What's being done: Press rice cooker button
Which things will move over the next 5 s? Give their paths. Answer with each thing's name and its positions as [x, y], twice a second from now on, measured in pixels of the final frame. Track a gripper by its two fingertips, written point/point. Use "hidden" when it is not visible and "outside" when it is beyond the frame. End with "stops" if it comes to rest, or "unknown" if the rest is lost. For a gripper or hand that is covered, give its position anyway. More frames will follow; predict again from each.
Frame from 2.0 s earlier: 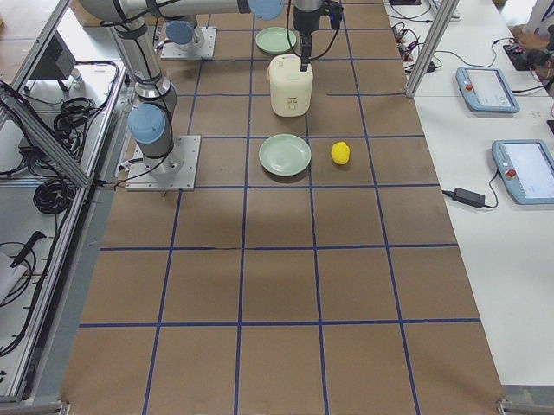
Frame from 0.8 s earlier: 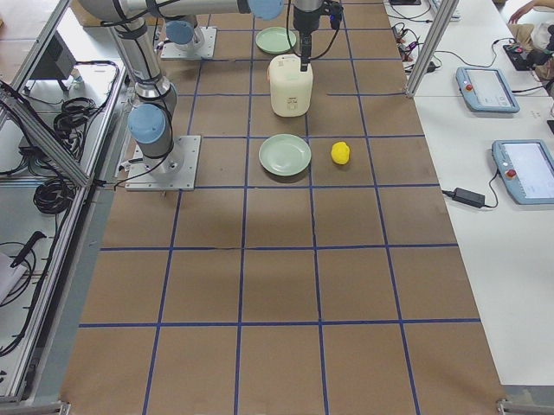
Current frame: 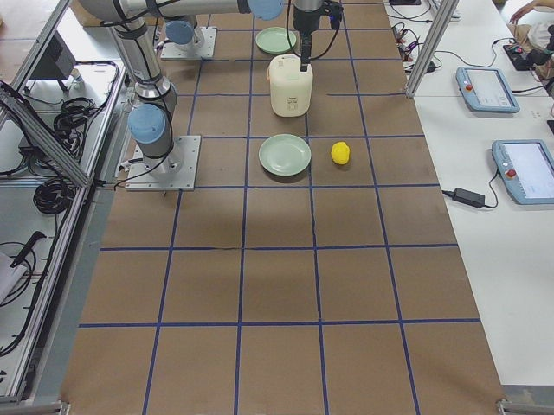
robot's right gripper: [303, 53]/[304, 70] [302, 53]/[304, 70] [302, 53]/[304, 70] [303, 53]/[304, 70] [302, 52]/[302, 67] [292, 59]/[292, 59] [292, 63]/[292, 63] [293, 70]/[293, 70] [295, 73]/[295, 73] stops

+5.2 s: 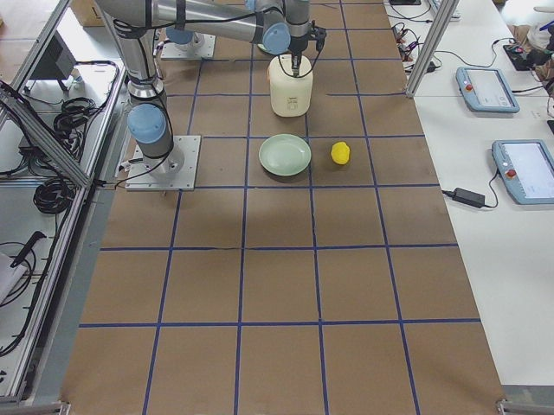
cream rice cooker: [291, 86] [291, 86] [291, 86] [291, 86] [291, 85] [291, 85] [291, 84] [291, 78] [291, 73] stops
robot's right gripper: [296, 76]/[296, 76] [295, 77]/[295, 77] [294, 78]/[294, 78] [294, 78]/[294, 78] [294, 78]/[294, 78] [298, 71]/[297, 72] [300, 63]/[300, 65] [303, 66]/[303, 70] [304, 66]/[305, 76] [302, 57]/[303, 73] [302, 56]/[304, 73]

